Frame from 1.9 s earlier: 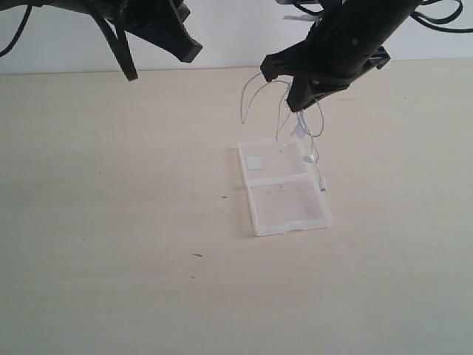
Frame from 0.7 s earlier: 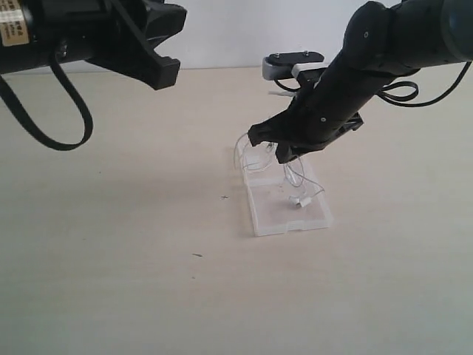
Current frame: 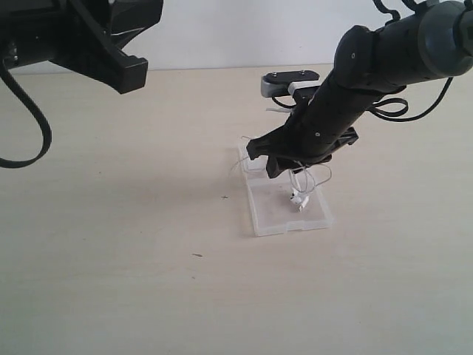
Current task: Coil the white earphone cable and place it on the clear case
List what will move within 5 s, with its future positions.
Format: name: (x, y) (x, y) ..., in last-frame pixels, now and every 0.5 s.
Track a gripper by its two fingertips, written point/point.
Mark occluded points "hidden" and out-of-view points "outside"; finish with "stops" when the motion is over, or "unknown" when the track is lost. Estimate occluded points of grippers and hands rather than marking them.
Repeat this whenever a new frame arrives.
robot's left gripper: outside/(161, 8) outside/(161, 8) outside/(160, 11) (131, 4)/(155, 19) (59, 9)/(84, 17) (14, 138)/(26, 156) (31, 199)/(43, 225) outside outside outside outside
robot's right gripper: (268, 174)/(292, 170) (261, 179)/(303, 173) (270, 174)/(312, 165) (282, 143)/(316, 134) (332, 105)/(332, 105) (420, 158)/(420, 158) outside outside outside outside outside

